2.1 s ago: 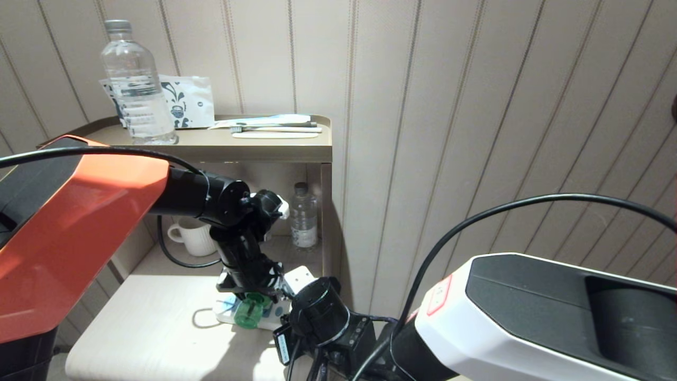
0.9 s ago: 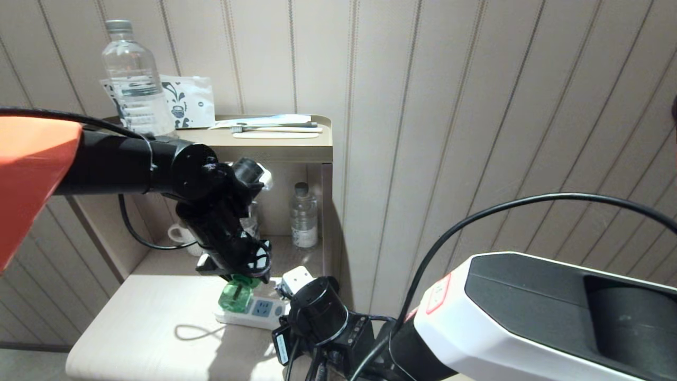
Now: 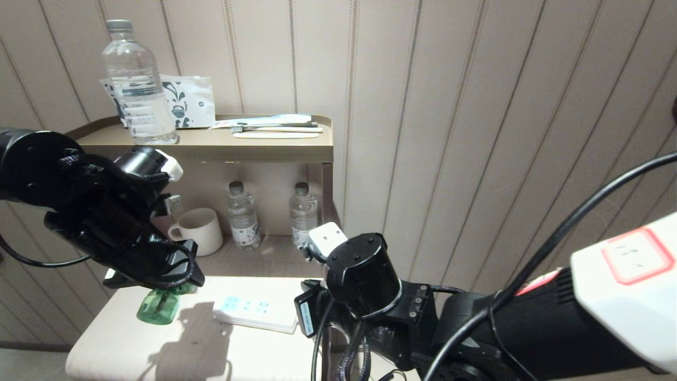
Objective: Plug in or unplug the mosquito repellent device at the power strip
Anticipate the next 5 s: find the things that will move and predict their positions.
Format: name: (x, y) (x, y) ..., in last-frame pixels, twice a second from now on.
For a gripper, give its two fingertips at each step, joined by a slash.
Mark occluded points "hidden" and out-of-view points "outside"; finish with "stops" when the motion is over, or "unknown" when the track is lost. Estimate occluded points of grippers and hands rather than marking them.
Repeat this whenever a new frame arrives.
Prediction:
green and white mosquito repellent device: (168, 295) (154, 304) (146, 308) stops
robot's left gripper: (171, 293)/(203, 289) (159, 301)/(192, 296) (152, 302)/(187, 298) stops
robot's right gripper: (306, 293)/(307, 292) (348, 281)/(350, 280) (417, 248)/(419, 248) (508, 229)/(511, 229) (632, 240)/(635, 240) outside outside outside outside outside outside

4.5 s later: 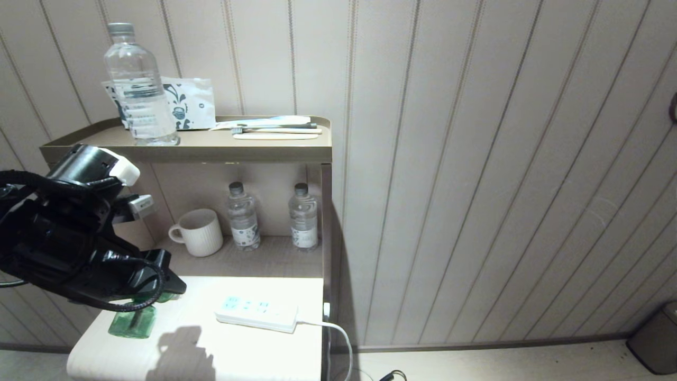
green and white mosquito repellent device: (143, 308) (144, 307) (144, 306) (145, 305) (145, 304) (148, 304) (140, 307) (129, 317) (126, 318) (124, 318) (128, 306)
robot's left gripper: (151, 300)/(185, 296) (151, 300)/(185, 296) (153, 299)/(186, 295) (150, 299)/(184, 295) (153, 295)/(186, 291) (156, 296)/(189, 292) (150, 299)/(183, 295) (141, 306)/(174, 304) (118, 314)/(151, 312) (128, 309)/(158, 309) (138, 284)/(167, 281)

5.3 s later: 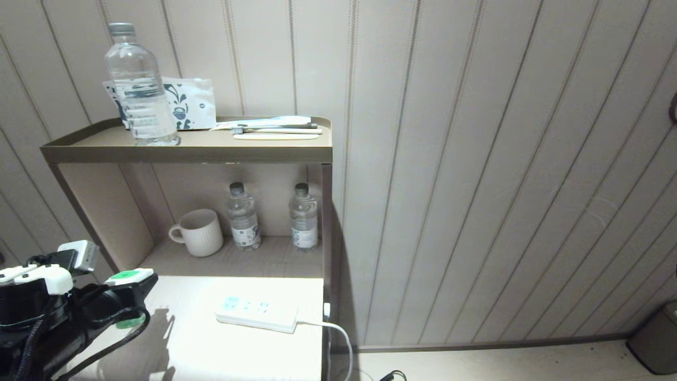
green and white mosquito repellent device: (131, 296) (149, 293) (174, 285) (182, 276) (185, 279) (189, 281) (189, 282) (190, 283) (194, 285) (203, 287) (213, 289)
robot's left gripper: (132, 288)/(160, 282) (148, 286)/(174, 282) (174, 278)/(198, 276) (178, 266)/(202, 264) (181, 272)/(204, 270) (184, 274)/(207, 272) (185, 272)/(208, 271) (183, 274)/(212, 271) (176, 271)/(214, 268) (159, 266)/(204, 261) (121, 263)/(162, 264)

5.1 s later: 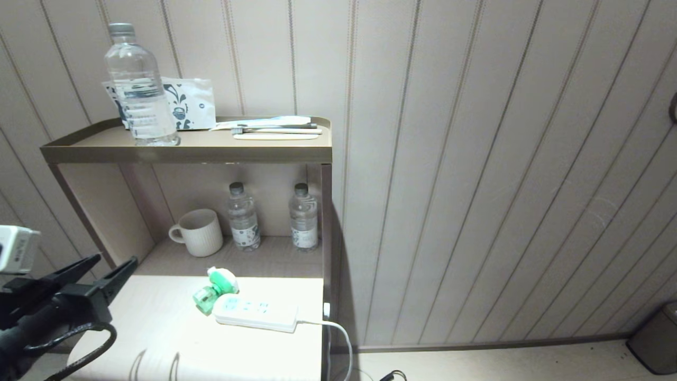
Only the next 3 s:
robot's left gripper: (105, 266)/(140, 268) (34, 342)/(36, 343) outside outside stops

